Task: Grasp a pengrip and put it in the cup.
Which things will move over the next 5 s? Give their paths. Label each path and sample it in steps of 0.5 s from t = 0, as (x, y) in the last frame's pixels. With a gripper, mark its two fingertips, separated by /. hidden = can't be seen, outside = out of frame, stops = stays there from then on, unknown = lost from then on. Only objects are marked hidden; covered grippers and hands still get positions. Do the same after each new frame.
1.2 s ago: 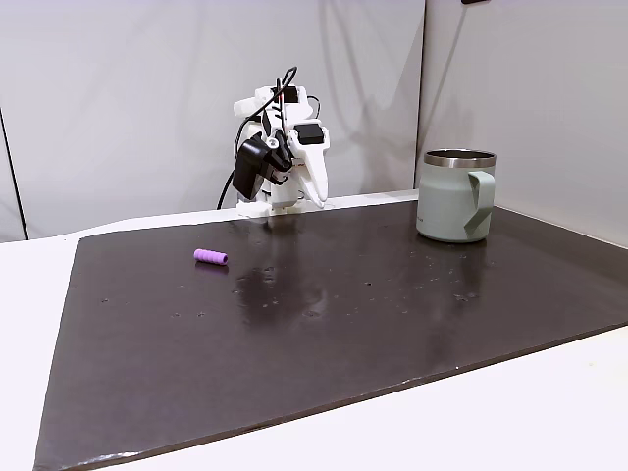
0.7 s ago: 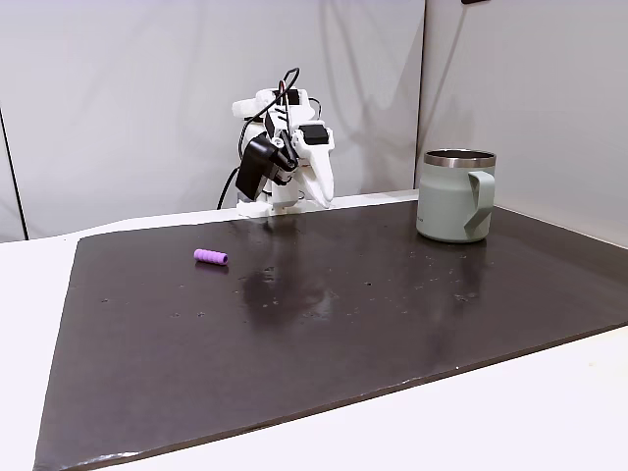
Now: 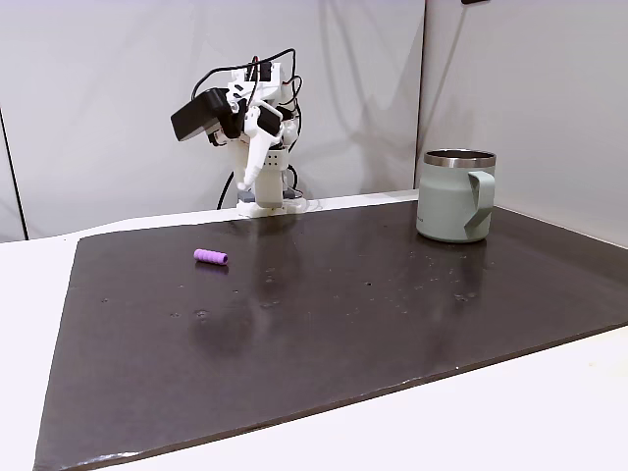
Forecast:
purple pen grip: (211, 257) (211, 257) (211, 257) (211, 257) (211, 257) (211, 257) (211, 257) (210, 258) (225, 241) (297, 188) (394, 136)
white robot gripper: (245, 187)/(240, 187) (204, 173)/(201, 174) (185, 144)/(185, 154) (195, 167)/(199, 181) (211, 204)/(219, 222) (215, 239)/(221, 243) (217, 257)/(219, 252) (205, 263)/(209, 256) (218, 245)/(222, 239) (292, 192)/(291, 187) (393, 138)/(385, 135)

